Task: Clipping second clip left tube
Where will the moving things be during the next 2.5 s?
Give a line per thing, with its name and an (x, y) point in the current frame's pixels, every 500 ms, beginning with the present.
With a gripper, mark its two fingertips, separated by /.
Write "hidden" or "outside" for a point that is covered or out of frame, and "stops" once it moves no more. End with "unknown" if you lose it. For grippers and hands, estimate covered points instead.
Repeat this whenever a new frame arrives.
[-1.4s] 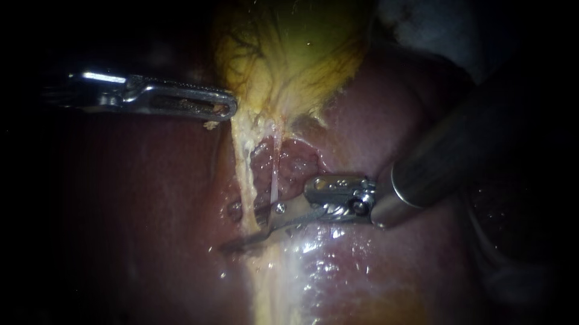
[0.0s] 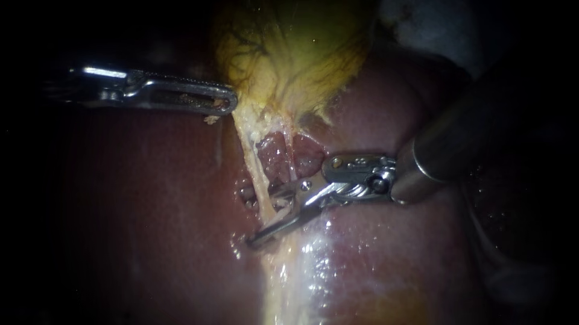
white surgical clip: (266, 214) (265, 215) (260, 224) (251, 238) (250, 242) (250, 245)
right gripper (clip applier): (247, 244)/(240, 191) (246, 240)/(239, 194) (243, 250)/(232, 212) (236, 268)/(223, 239) (230, 264)/(221, 244) (225, 262)/(220, 248)

